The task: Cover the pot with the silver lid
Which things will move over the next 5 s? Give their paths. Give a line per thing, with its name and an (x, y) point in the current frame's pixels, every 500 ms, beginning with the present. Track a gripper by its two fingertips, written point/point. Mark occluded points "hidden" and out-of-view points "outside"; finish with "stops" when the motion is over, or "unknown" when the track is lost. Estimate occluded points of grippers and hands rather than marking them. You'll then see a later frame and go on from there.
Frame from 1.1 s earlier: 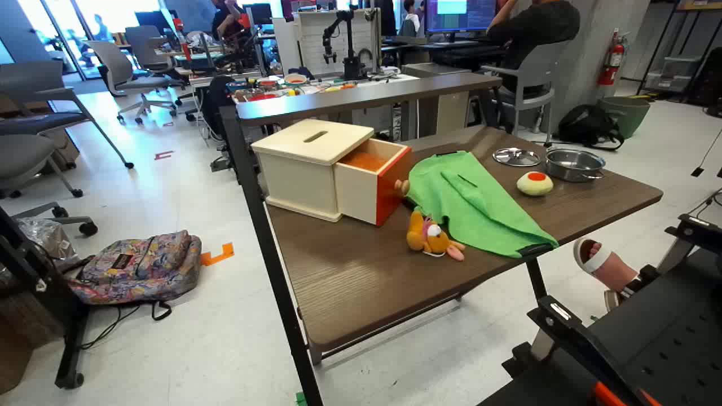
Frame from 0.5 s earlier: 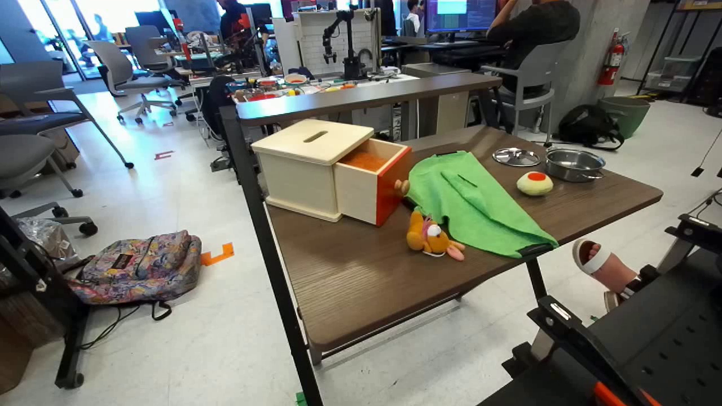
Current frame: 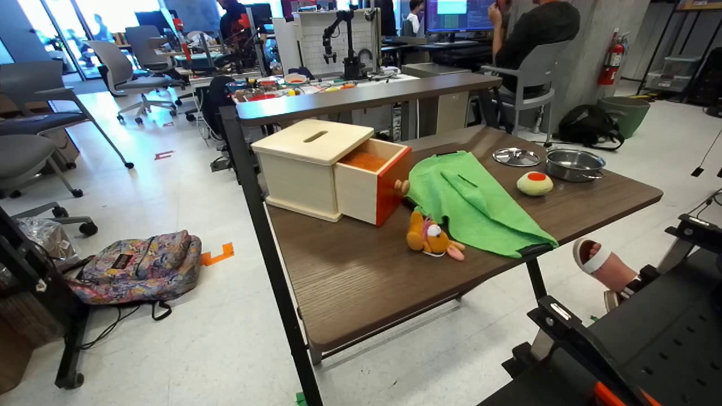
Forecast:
gripper: outside outside outside (645, 35)/(577, 30) (614, 33)/(551, 27) (554, 43)/(501, 38) (552, 92)/(504, 93) (552, 123)/(507, 127) (551, 136)/(507, 141) (550, 142)/(507, 147) (547, 146)/(505, 152)

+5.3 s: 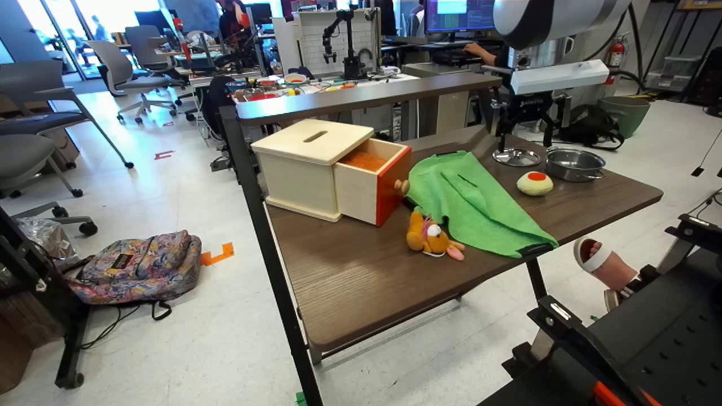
silver lid: (517, 157) (516, 157) (517, 155) (524, 149) (542, 139) (561, 142) (572, 147) (572, 153) stops
gripper: (544, 146)/(503, 151) (532, 153)/(505, 156) (520, 154)/(510, 155) (524, 145)/(515, 146) (543, 133)/(533, 134) (565, 138)/(554, 140) (579, 144)/(567, 145) (574, 149)/(562, 150) (576, 153)/(564, 154) (583, 154)/(571, 155) (598, 150)/(564, 154)

